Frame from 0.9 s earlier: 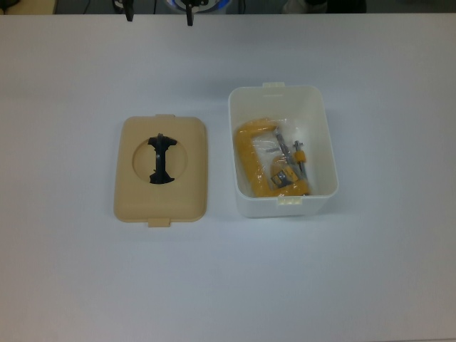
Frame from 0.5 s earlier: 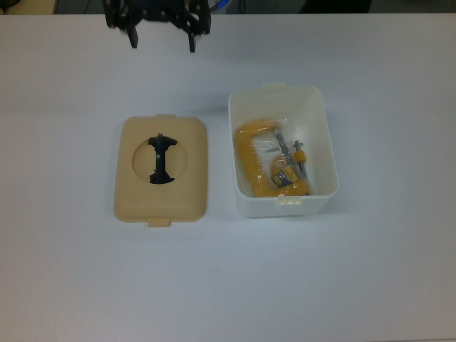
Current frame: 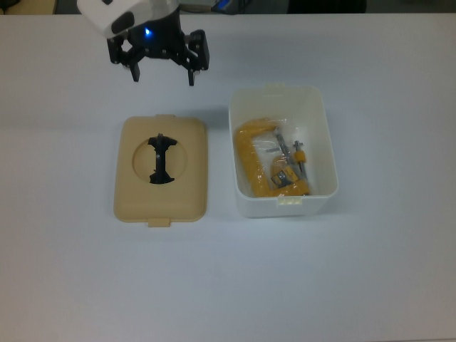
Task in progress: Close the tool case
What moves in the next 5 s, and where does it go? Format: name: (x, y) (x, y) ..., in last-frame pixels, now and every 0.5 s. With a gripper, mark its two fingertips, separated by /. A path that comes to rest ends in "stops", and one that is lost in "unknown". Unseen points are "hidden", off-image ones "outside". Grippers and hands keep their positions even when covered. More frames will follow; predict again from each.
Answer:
tan case lid with black handle: (161, 169) (161, 169) (161, 169) (161, 169) (149, 167) (125, 117) (172, 107) (232, 118) (255, 121) (272, 137) (282, 136)
gripper: (140, 78)/(190, 82) (136, 113)/(182, 118) (139, 146)/(177, 150) (150, 151)/(163, 152) (152, 151)/(157, 151) (111, 90)/(117, 90) (158, 81)/(164, 80) (227, 91)/(233, 91) (256, 96)/(262, 97) (270, 113)/(276, 113) (277, 111)/(283, 111)

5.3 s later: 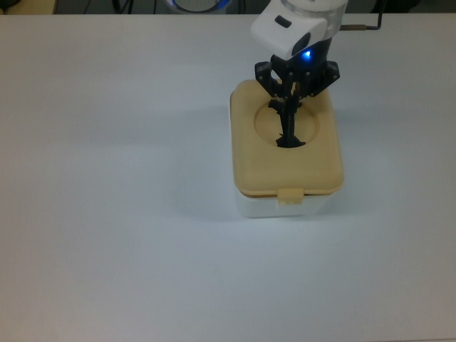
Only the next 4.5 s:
gripper: (287, 110)/(293, 110) (291, 111)/(297, 111) (282, 113)/(292, 113) (266, 110)/(303, 111) (205, 49)/(259, 54) (147, 12)/(204, 19) (139, 13)/(196, 20) (135, 11)/(192, 18) (132, 13)/(189, 19) (131, 17)/(186, 24)

